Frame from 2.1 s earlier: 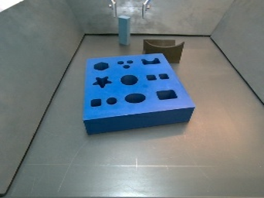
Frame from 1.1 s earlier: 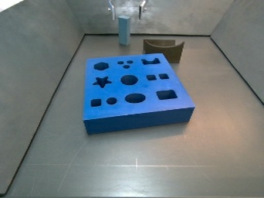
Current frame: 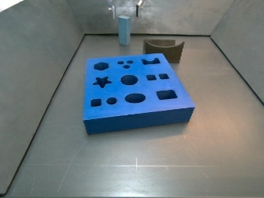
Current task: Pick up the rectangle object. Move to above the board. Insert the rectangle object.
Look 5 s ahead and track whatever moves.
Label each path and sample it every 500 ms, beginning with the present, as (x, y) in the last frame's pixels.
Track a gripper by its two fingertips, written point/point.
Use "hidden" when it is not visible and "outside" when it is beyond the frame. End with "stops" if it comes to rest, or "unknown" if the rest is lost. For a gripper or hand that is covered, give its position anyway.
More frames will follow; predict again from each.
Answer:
light blue rectangular block: (124, 31) (124, 31) (124, 31) (124, 31) (123, 31) (123, 31) (122, 30) (121, 28) (117, 19) (114, 9) (110, 3)
gripper: (137, 17)/(116, 19) (133, 22)/(115, 26) (131, 27)/(115, 32) (130, 30)/(116, 35) (126, 34)/(118, 37) (125, 34)/(119, 37) (124, 34)/(118, 36) (122, 33)/(116, 36) (119, 22)/(113, 25) (116, 10)/(109, 13) outside

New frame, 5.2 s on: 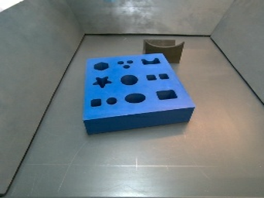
light blue rectangular block: (108, 0) hidden hidden hidden (115, 10) (120, 22) (121, 26) (122, 26) (122, 25) (119, 25) (116, 28)
gripper: outside outside outside outside (125, 4)/(107, 5) (136, 28)/(115, 27) (135, 31)/(114, 30) (135, 31)/(114, 30) (136, 31)/(116, 28) (135, 33)/(116, 28) (131, 38)/(116, 31)

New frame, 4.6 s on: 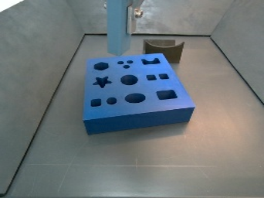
light blue rectangular block: (119, 26) (115, 28) (113, 33) (115, 38) (133, 41) (156, 40) (171, 43) (171, 48) (171, 52) (170, 55) (176, 50)
gripper: (134, 34)/(116, 29) (130, 39)/(116, 32) (126, 48)/(117, 40) (125, 54)/(120, 45) (143, 58)/(136, 49) (165, 61)/(157, 52) (181, 60)/(174, 51) (179, 64)/(176, 55) (180, 67)/(173, 59) (177, 74)/(170, 64) (189, 61)/(181, 53)

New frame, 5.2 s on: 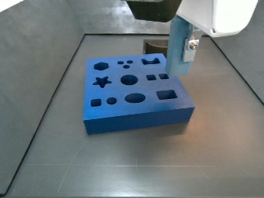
light blue rectangular block: (180, 45) (178, 51) (177, 56) (175, 61) (173, 66) (171, 73) (169, 81) (168, 86) (171, 92) (174, 93) (176, 90)
blue board with shaped holes: (136, 92) (136, 92) (136, 92) (136, 92) (136, 92) (136, 92) (135, 92) (135, 93) (139, 94) (141, 94) (143, 91)
gripper: (189, 61)/(181, 53) (189, 62)/(181, 53) (185, 69)/(178, 60) (185, 70)/(177, 61) (182, 80)/(175, 70) (178, 89)/(172, 79) (177, 90)/(171, 79) (174, 95)/(168, 85) (178, 102)/(173, 91) (181, 103)/(175, 92) (182, 102)/(177, 90)

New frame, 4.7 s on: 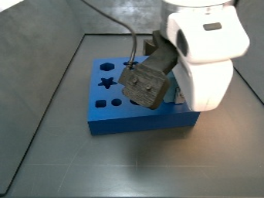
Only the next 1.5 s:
light blue rectangular block: (174, 94) (176, 87) (178, 81) (178, 81)
blue board with shaped holes: (141, 94) (145, 89) (147, 84) (147, 84)
gripper: (180, 103)/(175, 92) (182, 99)/(178, 88) (184, 93)/(179, 83) (183, 93)/(179, 83)

